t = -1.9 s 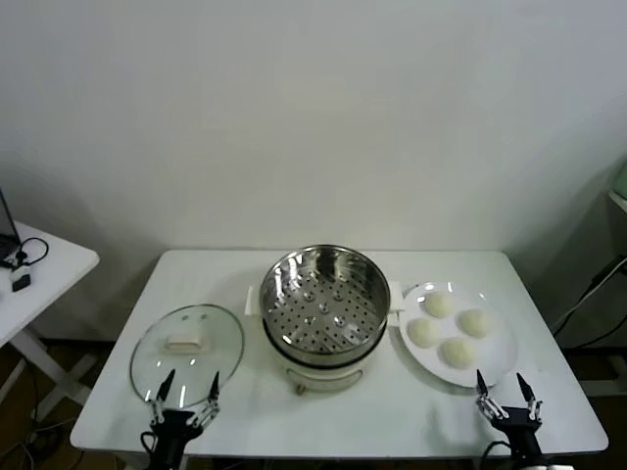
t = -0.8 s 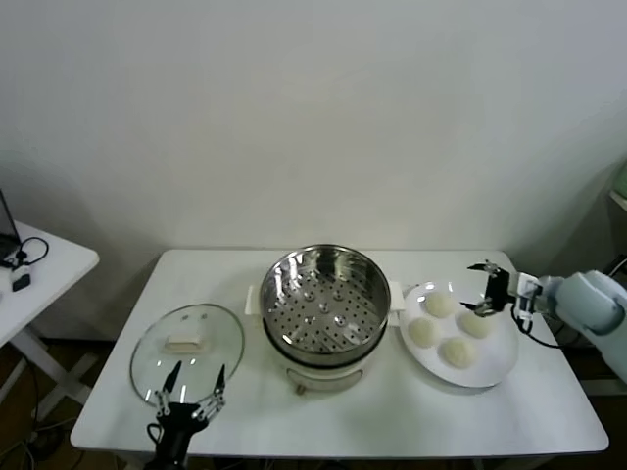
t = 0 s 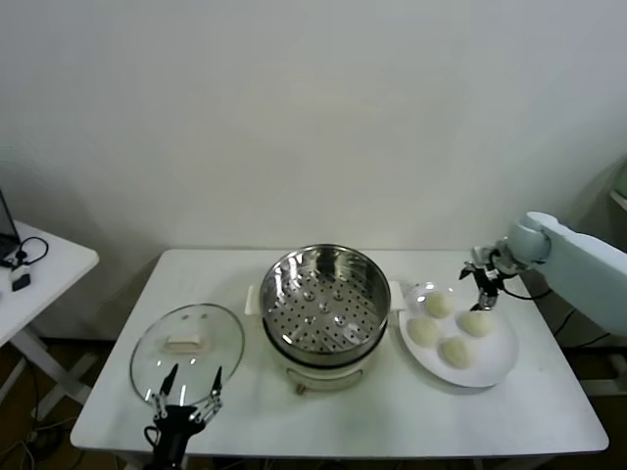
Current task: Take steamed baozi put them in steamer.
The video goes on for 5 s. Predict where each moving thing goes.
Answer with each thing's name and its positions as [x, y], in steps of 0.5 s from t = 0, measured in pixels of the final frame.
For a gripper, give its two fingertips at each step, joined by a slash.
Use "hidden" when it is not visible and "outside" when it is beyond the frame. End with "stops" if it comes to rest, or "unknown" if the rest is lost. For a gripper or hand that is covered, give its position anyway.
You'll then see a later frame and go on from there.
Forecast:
white steamed baozi: [439, 305] [439, 305] [433, 304] [419, 264] [380, 228] [338, 250] [323, 271] [323, 277] stops
robot's right gripper: [457, 285]/[467, 316] [441, 287]/[449, 317] [435, 292]/[441, 315] [424, 261]/[434, 283] [362, 214]/[384, 234] [312, 249]/[341, 256] [309, 271]/[337, 273] [310, 274]/[337, 275] [313, 264]/[349, 269] [391, 241]/[422, 265] [426, 284]/[440, 319]

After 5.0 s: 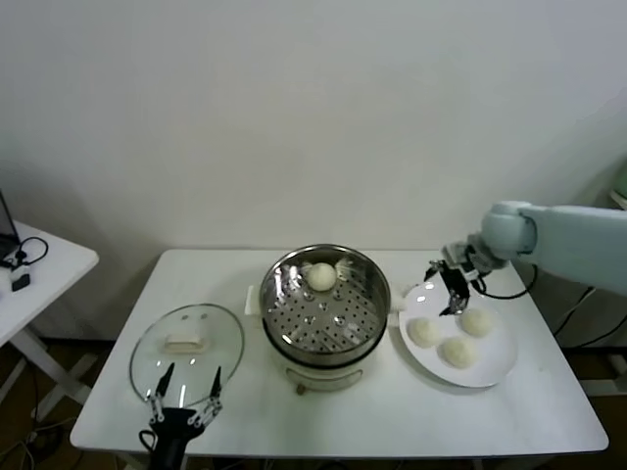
white steamed baozi: [423, 332] [423, 332] [424, 332] [425, 331] [438, 303] [402, 267] [342, 265] [303, 290] [290, 302] stops
robot's right gripper: [426, 287]/[439, 321] [426, 310]/[434, 344] [428, 317]/[434, 350] [428, 321]/[433, 347] [446, 292]/[452, 319] [413, 243]/[421, 272] [334, 252]/[343, 281] [298, 284]/[307, 311] [289, 282]/[300, 317] [356, 268]/[371, 303] [439, 301]/[456, 337]

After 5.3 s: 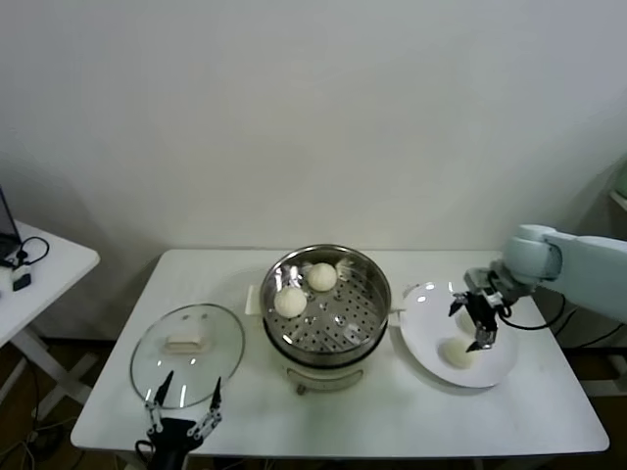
white steamed baozi: [458, 352] [458, 352] [459, 350] [464, 337] [451, 287] [395, 290] [349, 295] [339, 309] [328, 323] [320, 334] [320, 334]
robot's right gripper: [452, 319]/[468, 355] [459, 332]/[475, 368] [456, 339]/[467, 367] [458, 328]/[470, 354] [443, 275]/[462, 301] [377, 252]/[405, 274] [330, 294]/[361, 306] [310, 324]/[340, 329] [306, 321]/[346, 327] [384, 276]/[417, 301] [463, 282]/[484, 315]

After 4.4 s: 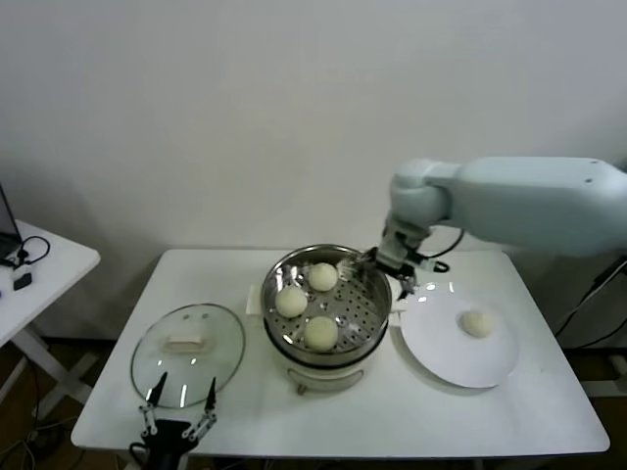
white steamed baozi: [476, 323] [476, 323] [476, 323] [476, 323] [476, 323] [475, 317] [462, 286] [424, 273] [375, 282] [354, 294] [352, 302]
robot's right gripper: [362, 282]/[398, 303] [455, 279]/[478, 312] [474, 294]/[492, 325] [472, 306]/[488, 337] [471, 309]/[484, 335] [471, 308]/[483, 330] [461, 279]/[475, 300] [413, 246]/[430, 269] [360, 262]/[376, 286] [348, 285]/[362, 308] [346, 281]/[363, 313]

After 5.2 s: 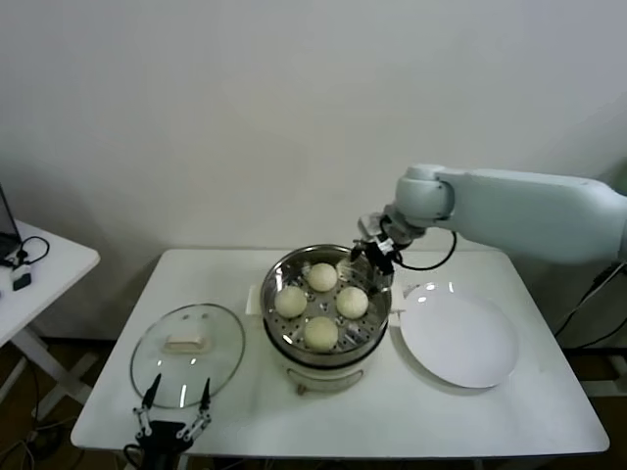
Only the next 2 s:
robot's right gripper: [352, 266]/[368, 301] [367, 215]/[364, 254] [409, 194]/[383, 225] [471, 265]/[436, 278] [499, 315]/[461, 319]

